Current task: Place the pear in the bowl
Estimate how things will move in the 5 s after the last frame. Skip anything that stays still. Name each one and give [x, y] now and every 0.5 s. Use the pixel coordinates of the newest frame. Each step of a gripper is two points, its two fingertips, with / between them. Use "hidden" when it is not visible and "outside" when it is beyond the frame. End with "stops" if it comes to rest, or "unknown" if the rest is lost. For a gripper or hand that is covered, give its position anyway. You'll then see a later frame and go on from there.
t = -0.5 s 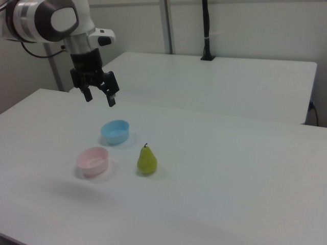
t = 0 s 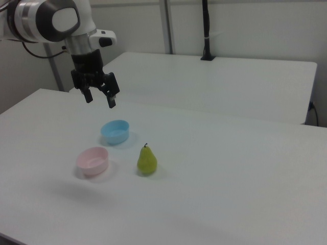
green pear: [147, 161] [147, 161] [147, 161] [147, 161] [146, 157] [138, 135] [123, 140] [108, 147] [93, 154] stops
gripper: [112, 106]/[92, 102] [132, 115]/[110, 112] [149, 141]/[127, 138] [156, 158]/[135, 156] [155, 160]/[141, 159] [148, 136]/[132, 135] [107, 131]/[93, 130] [96, 148]/[83, 147] [99, 153]/[86, 153] [101, 148]/[82, 147] [109, 119]/[89, 117]

